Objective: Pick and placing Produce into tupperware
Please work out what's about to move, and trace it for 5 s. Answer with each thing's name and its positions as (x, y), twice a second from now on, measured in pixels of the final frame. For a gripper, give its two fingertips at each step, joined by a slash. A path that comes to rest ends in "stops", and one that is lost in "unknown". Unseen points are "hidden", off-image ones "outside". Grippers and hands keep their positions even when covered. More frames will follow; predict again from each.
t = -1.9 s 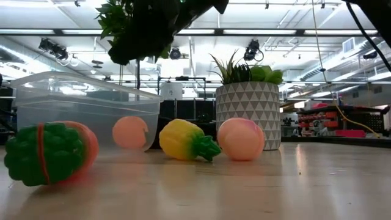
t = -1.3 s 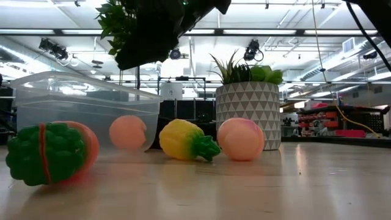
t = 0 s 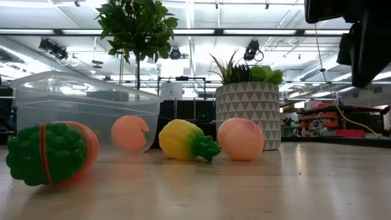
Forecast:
toy carrot: (53, 153) (53, 153) (53, 153) (53, 153) (66, 154) (92, 151) (105, 152) (114, 152) (138, 98) hidden hidden
robot's left gripper: outside outside (131, 13)/outside (135, 85)/(58, 72) (107, 134)/(23, 125) (131, 144)/(45, 139) (132, 166)/(53, 165) (126, 166)/(67, 166) (150, 120)/(101, 111) (177, 54)/(155, 36) (161, 68)/(157, 54)
robot's right gripper: (367, 77)/(360, 89) (368, 77)/(361, 86) (343, 74)/(338, 82) (342, 73)/(336, 81) (338, 73)/(334, 80) (338, 73)/(334, 80) (335, 72)/(331, 79) stops

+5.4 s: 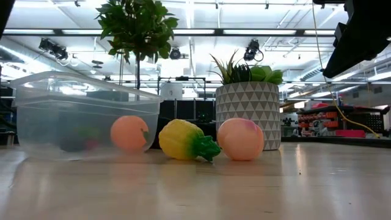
toy carrot: hidden (134, 16) (103, 36) (89, 68) (95, 87) (97, 97) (99, 127) (99, 139) stops
toy orange: (129, 133) (129, 133) (129, 133) (129, 133) (129, 133) (132, 133) (138, 134) (141, 134) stops
robot's left gripper: outside outside (98, 58)/(102, 44) (96, 84)/(108, 78) (105, 97)/(119, 91) (104, 97)/(119, 90) (118, 92)/(133, 82) (145, 75)/(154, 63) (204, 36)/(193, 24) (202, 88)/(180, 84) (200, 98)/(177, 91)
robot's right gripper: (331, 72)/(328, 79) (329, 71)/(326, 78) (324, 72)/(322, 79) (314, 72)/(313, 79) (313, 70)/(312, 77) (313, 70)/(312, 77) (313, 70)/(312, 77) (313, 70)/(312, 77) (313, 70)/(312, 77) (312, 69)/(312, 77) (311, 67)/(310, 75)

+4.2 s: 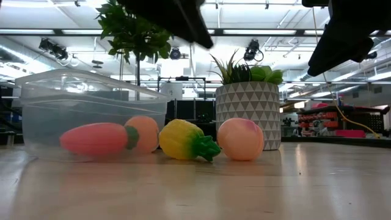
toy pineapple: (188, 141) (188, 141) (188, 141) (188, 141) (188, 141) (188, 141) (188, 141) (189, 141) (182, 126) (205, 57) (208, 26)
robot's left gripper: (209, 47)/(193, 41) (206, 95)/(184, 92) (207, 97)/(181, 88) (199, 125)/(162, 122) (201, 139)/(169, 142) (201, 146)/(169, 152) (198, 147)/(174, 151) (196, 147)/(177, 151) (187, 133)/(167, 134) (209, 74)/(195, 61) (203, 50)/(209, 25)

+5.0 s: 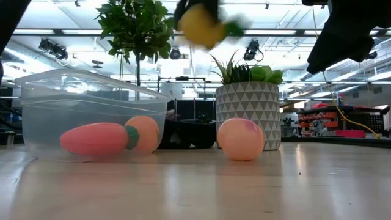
toy pineapple: (208, 26) hidden hidden hidden hidden hidden hidden (109, 6) (111, 39) (107, 78) (107, 95)
robot's left gripper: (203, 50)/(209, 25) outside outside outside outside outside outside (120, 1)/outside (113, 56)/(129, 36) (105, 95)/(124, 83) (106, 106)/(124, 97)
robot's right gripper: (311, 66)/(311, 74) (318, 66)/(317, 74) (320, 66)/(318, 74) (323, 64)/(323, 74) (332, 60)/(330, 71) (333, 59)/(332, 71) (320, 64)/(320, 74) (314, 64)/(314, 74) (309, 64)/(310, 73) stops

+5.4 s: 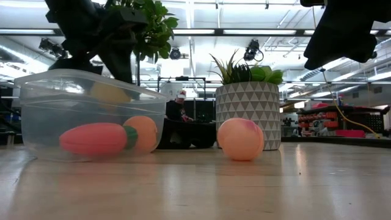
toy pineapple: (112, 95) (80, 132) (76, 134) stops
toy peach: (241, 139) (241, 139) (241, 139) (241, 139) (241, 139) (241, 139) (240, 139) (237, 137) (193, 62) (132, 17) (111, 42)
robot's left gripper: (111, 104)/(131, 94) (121, 100)/(141, 87) outside outside outside outside outside outside outside outside outside
robot's right gripper: (308, 61)/(309, 71) (307, 61)/(308, 71) (307, 55)/(308, 66) (250, 44)/(260, 65) (232, 67)/(243, 81) (218, 78)/(238, 93) (222, 116)/(251, 124) (226, 151)/(257, 154) (199, 91)/(230, 109) outside/(126, 25) (91, 49)/(118, 72)

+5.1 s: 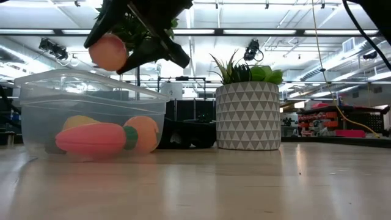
toy peach: (108, 53) (109, 59) (111, 66) (100, 80) (81, 98) (65, 113) stops
robot's right gripper: (90, 50)/(117, 73) (91, 66)/(120, 88) (92, 68)/(123, 90) (90, 66)/(122, 90) (91, 65)/(122, 89) outside outside outside outside outside outside

